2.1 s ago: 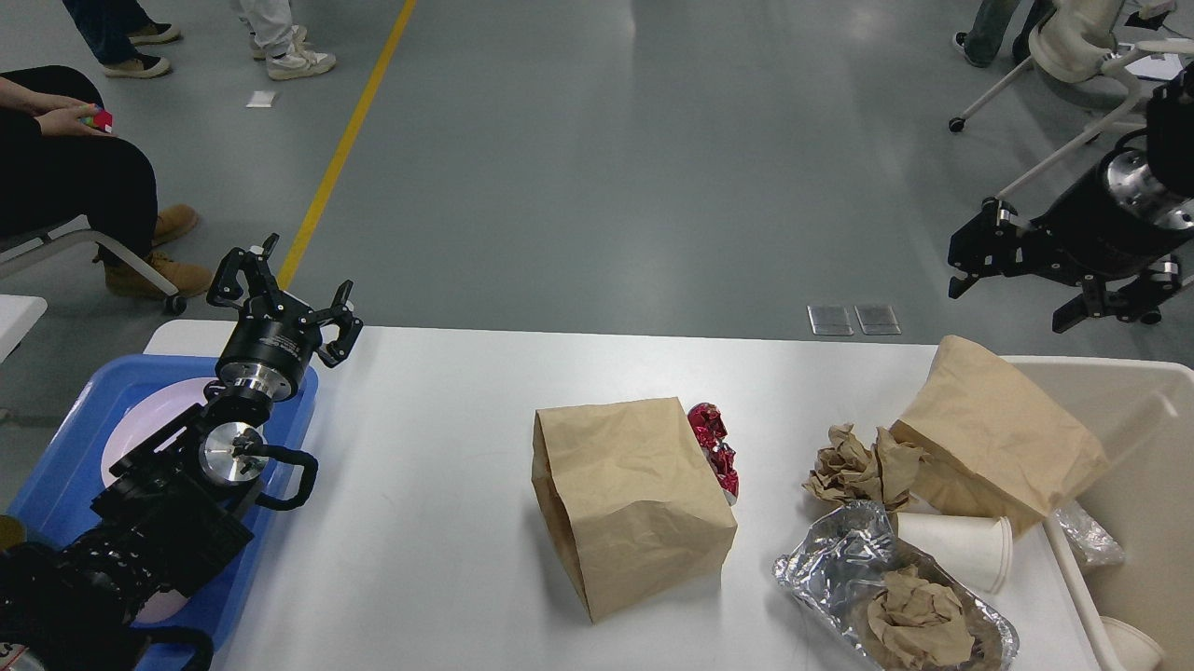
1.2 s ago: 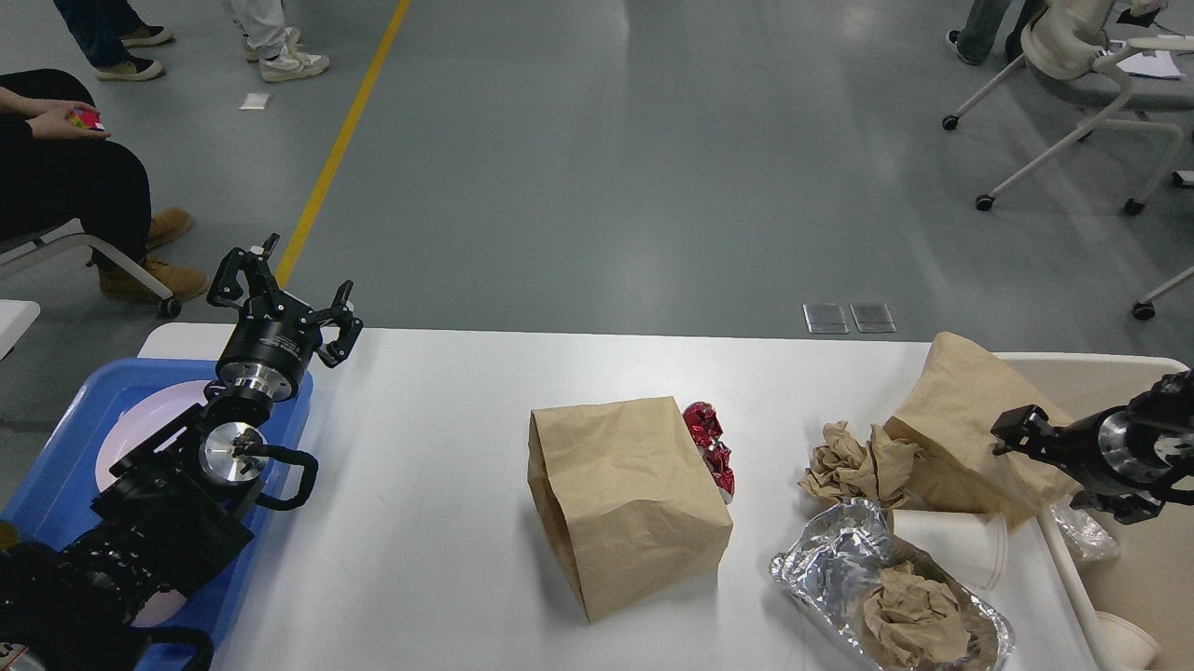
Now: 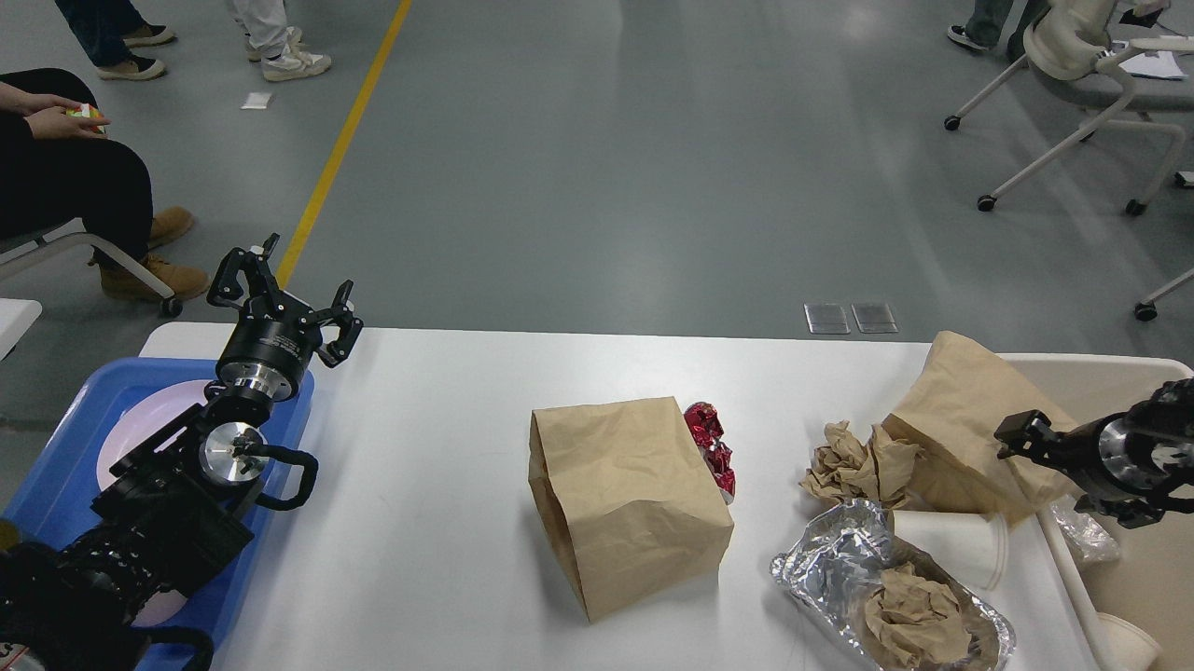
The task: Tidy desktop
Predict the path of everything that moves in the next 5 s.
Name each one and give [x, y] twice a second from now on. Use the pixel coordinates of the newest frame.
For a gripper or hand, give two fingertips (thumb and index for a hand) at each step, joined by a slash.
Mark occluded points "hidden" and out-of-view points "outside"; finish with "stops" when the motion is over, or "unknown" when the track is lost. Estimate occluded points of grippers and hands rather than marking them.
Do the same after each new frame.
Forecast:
small brown paper bag: [985, 434] [983, 436] [981, 441] [980, 389] [1016, 245] [1126, 283] [1157, 460] [1138, 498] [1119, 535] stops
robot's right gripper: [1008, 454]/[1079, 502] [998, 458]/[1062, 507] [1027, 490]/[1027, 490] [1030, 415]/[1030, 415] [1080, 200]/[1080, 200] outside outside [1034, 313]/[1105, 356] [795, 345]/[878, 365] [828, 423]/[905, 445] [853, 448]/[926, 474]

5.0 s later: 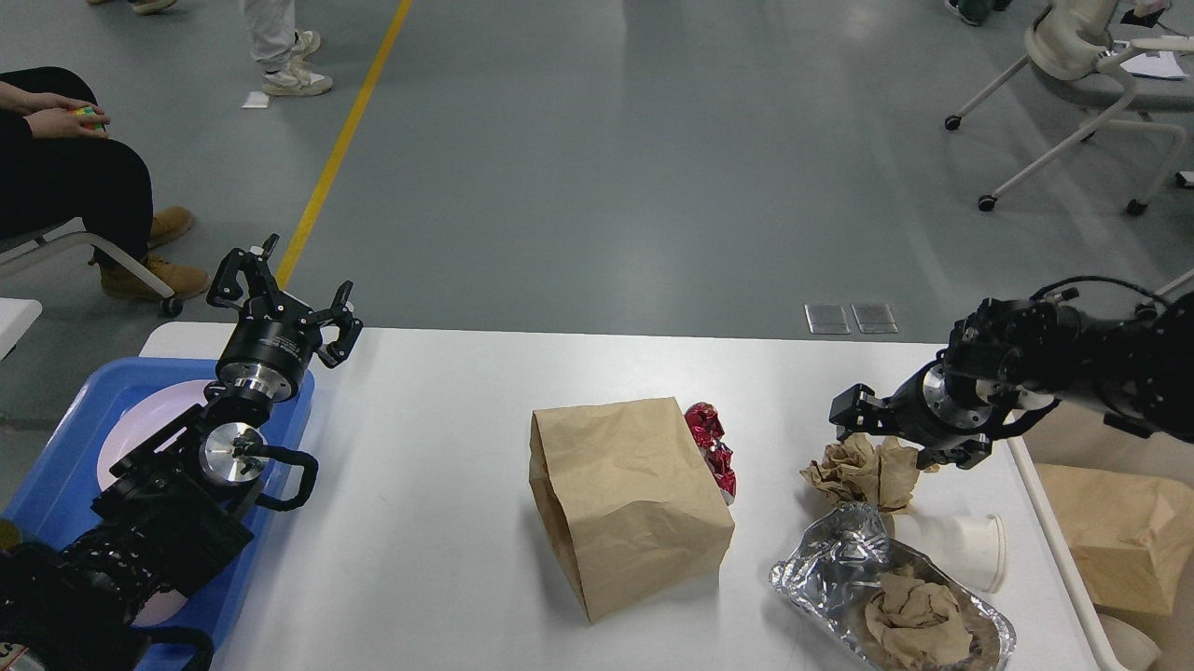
crumpled brown paper: [868, 473] [866, 483] [884, 414] [917, 291] [1120, 427] [1068, 514] stops
white paper cup: [951, 550] [951, 550] [951, 550] [946, 526] [949, 545] [946, 536] [948, 528] [951, 544] [944, 527] [950, 535] [957, 524]
robot's right gripper: [853, 447]/[925, 473] [880, 477]/[880, 477] [917, 385]/[917, 385] [979, 275]/[979, 275] [1149, 404]/outside [1123, 417]/[1192, 473] [1002, 282]/[1074, 332] [915, 412]/[983, 472] [930, 478]/[972, 552] [939, 496]/[979, 567] [942, 494]/[977, 554]

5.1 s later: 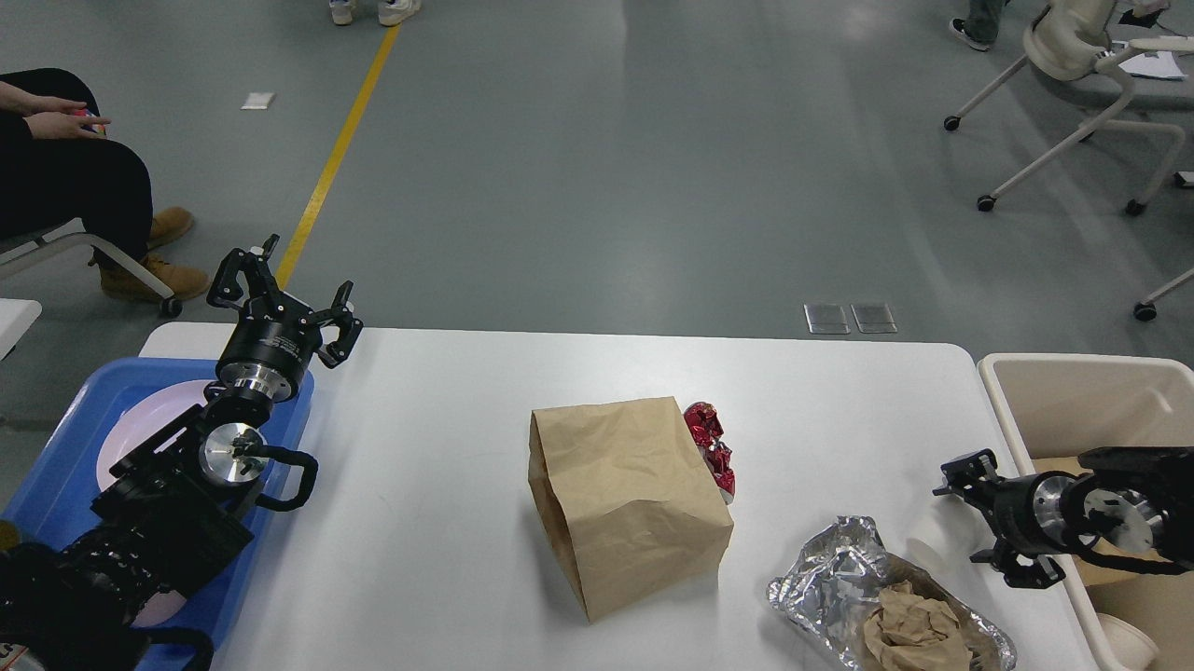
white paper cup: [959, 522] [927, 503] [1004, 415] [1115, 326] hidden hidden hidden hidden hidden hidden hidden
foil tray with crumpled paper: [890, 608] [890, 608] [890, 608] [890, 608] [890, 608] [890, 608] [890, 608] [890, 608] [891, 609] [907, 606] [989, 540]
colorful puzzle cube: [82, 117] [88, 125] [88, 122] [88, 119] [83, 120] [84, 117] [84, 116] [87, 120] [83, 120] [66, 113] [29, 108]
human hand on the left: [78, 114]/[106, 121] [78, 114]/[106, 119] [80, 112]/[108, 120] [81, 111]/[107, 119] [75, 113]/[102, 125] [75, 112]/[103, 123] [79, 112]/[105, 121] [80, 112]/[106, 118] [78, 109]/[101, 118] [71, 103]/[84, 122] [40, 112]/[56, 125]
human hand on the right: [71, 108]/[86, 106] [77, 110]/[95, 114] [77, 108]/[95, 112] [75, 107]/[94, 111] [72, 109]/[88, 109] [72, 106]/[87, 102] [69, 106]/[86, 101] [72, 106]/[87, 104] [65, 105]/[80, 102] [36, 98]/[50, 93] [4, 95]/[11, 89]
robot's right gripper: [940, 498]/[970, 549] [921, 500]/[921, 500] [985, 274]/[985, 274] [1146, 326]/[1165, 362] [1166, 445]/outside [1071, 408]/[1134, 469] [871, 409]/[948, 452] [788, 525]/[858, 569] [801, 538]/[843, 569] [832, 554]/[832, 554] [912, 462]/[912, 462]

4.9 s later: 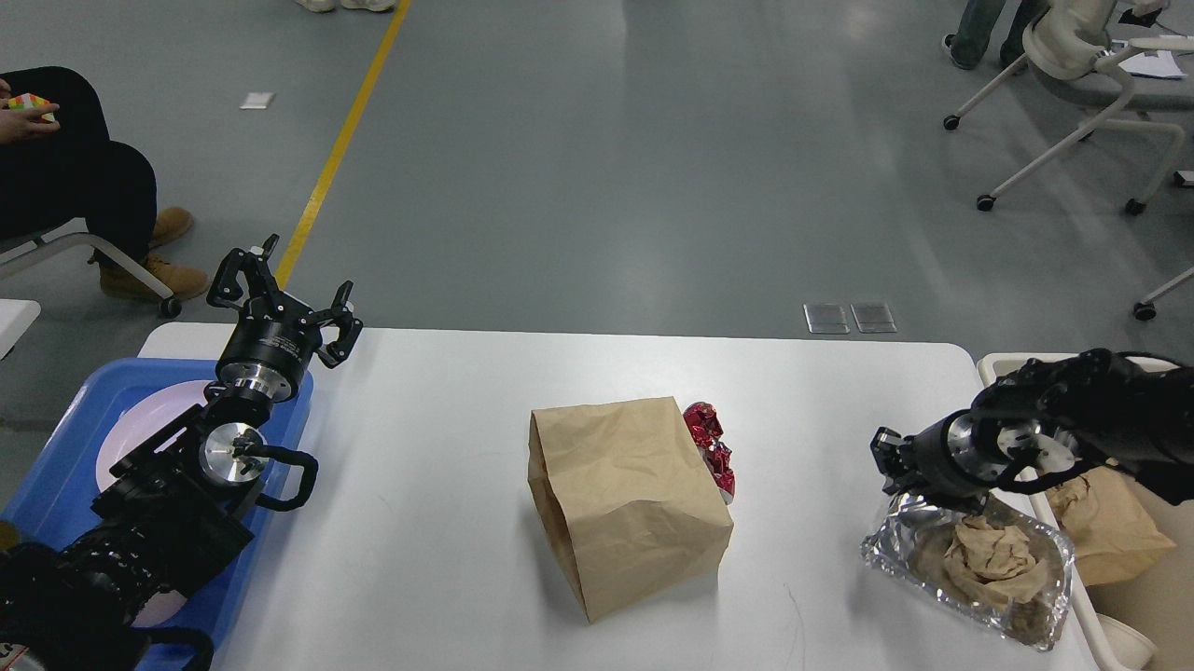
crumpled brown paper: [1065, 498] hidden hidden [1054, 483] [1052, 468] [1052, 468] [1052, 468] [1052, 468] hidden hidden [1052, 468]
foil tray with crumpled paper: [972, 565] [1073, 480] [1132, 490] [1116, 493] [1108, 472] stops
large brown paper bag: [629, 503] [629, 503] [629, 503] [629, 503] [629, 503] [629, 503] [629, 503] [629, 503] [624, 502] [642, 515] [698, 470]
colorful puzzle cube: [32, 108] [20, 106] [17, 106] [18, 106] [13, 104] [11, 103] [7, 96] hidden hidden hidden hidden
robot's right gripper: [896, 483]/[896, 483] [962, 384]/[962, 384] [1052, 428]/[1133, 451] [1052, 402]/[1131, 438] [883, 314]/[953, 348] [759, 362]/[844, 381] [766, 477]/[842, 502] [717, 469]/[785, 506] [681, 501]/[738, 534] [712, 544]/[712, 544] [761, 469]/[761, 469]

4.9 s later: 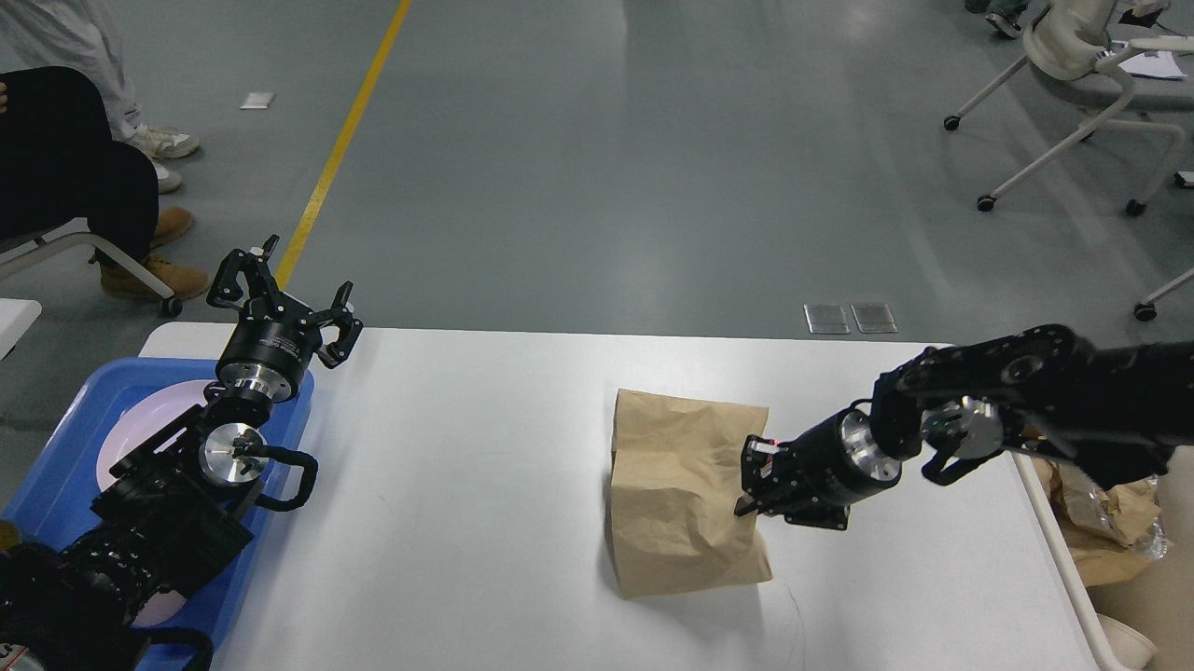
crumpled brown paper: [1052, 468] [1052, 468] [1052, 468] [1052, 468] [1043, 450] [1039, 444] [1039, 444] [1039, 444] hidden hidden hidden
large brown paper bag: [687, 492] [753, 360] [853, 216] [1100, 442] [1155, 580] [1144, 603] [1146, 604] [1146, 604] [1146, 604] [1146, 604] hidden
human hand on the left: outside outside [6, 86]/[9, 99] outside outside outside outside [26, 127]/[39, 138] [39, 110]/[47, 129] [56, 121]/[60, 138] [62, 122]/[69, 141]
robot's right gripper: [746, 502]/[746, 502] [812, 357]/[812, 357] [916, 245]/[916, 245] outside [1171, 489]/outside [972, 254]/[1048, 286] [776, 228]/[867, 239] [783, 274]/[864, 289] [777, 357]/[844, 373] [764, 399]/[830, 416] [774, 418]/[807, 428]

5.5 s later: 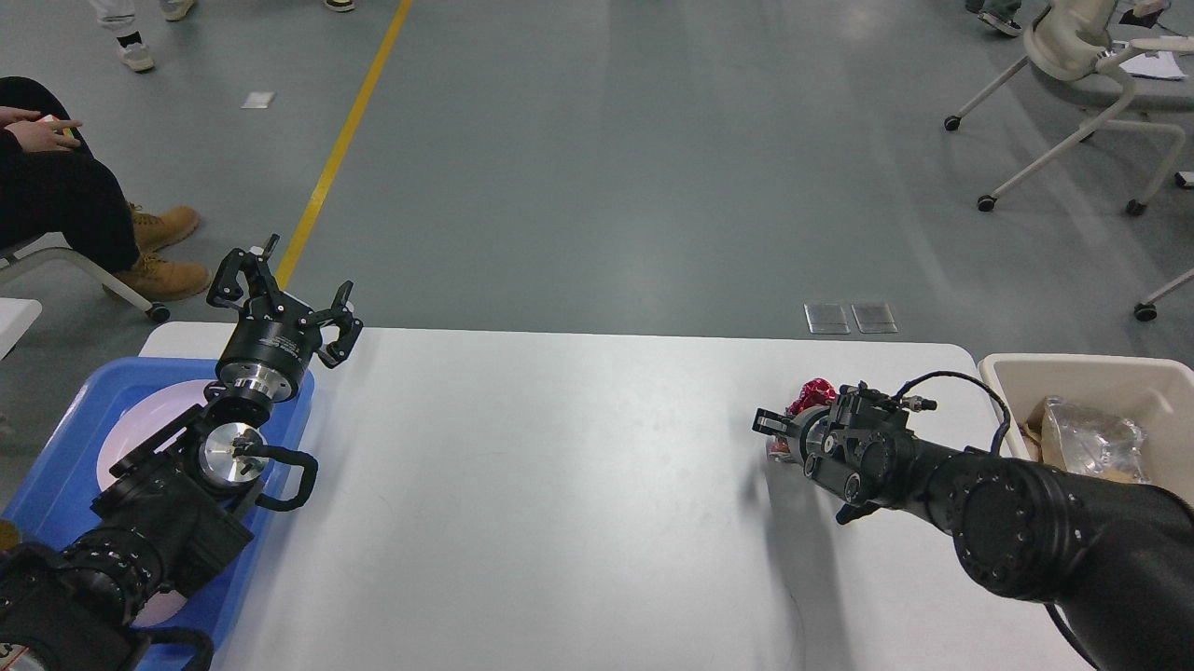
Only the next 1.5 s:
crushed red can: [798, 419] [830, 344] [873, 241] [1089, 324]
colorful puzzle cube: [63, 132] hidden [97, 158] [124, 174]
human hand on the left: [67, 123]/[78, 144] [80, 131]/[87, 150] [97, 145]/[110, 164] [126, 161]/[141, 186]
human hand on the right: [32, 117]/[50, 116] [46, 127]/[62, 124] [74, 145]/[89, 143] [108, 161]/[132, 162]
robot's right gripper: [786, 426]/[796, 429] [795, 400]/[795, 400] [878, 216]/[878, 216] [1112, 333]/[1117, 337]

